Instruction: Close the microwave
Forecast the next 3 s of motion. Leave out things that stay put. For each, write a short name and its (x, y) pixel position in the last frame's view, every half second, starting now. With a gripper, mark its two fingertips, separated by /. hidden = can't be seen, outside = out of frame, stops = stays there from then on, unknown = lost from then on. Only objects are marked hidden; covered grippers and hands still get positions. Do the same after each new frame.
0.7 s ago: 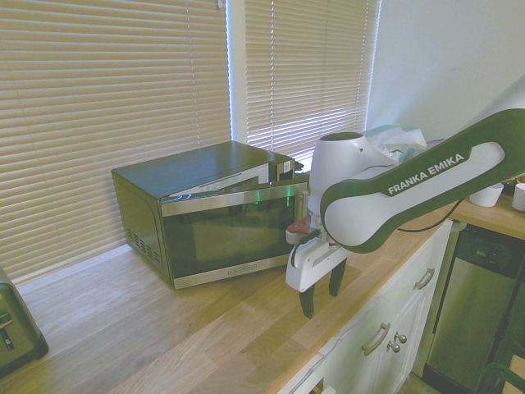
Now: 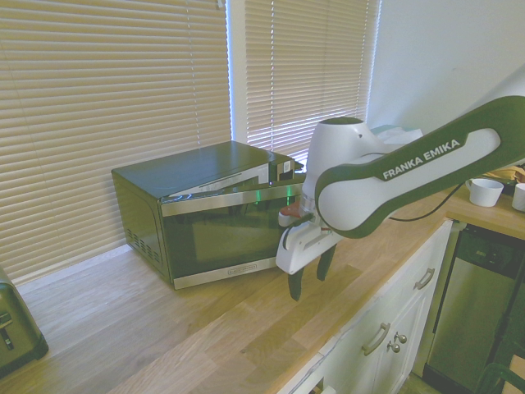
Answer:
microwave door: (236, 233) (236, 233) (236, 232) (232, 228) (227, 222) stops
robot gripper: (296, 300)/(321, 280) (270, 261)/(295, 245) (255, 228)/(280, 217) (241, 213)/(265, 204) (226, 204)/(250, 196) (232, 212)/(257, 204) (240, 219)/(264, 211)

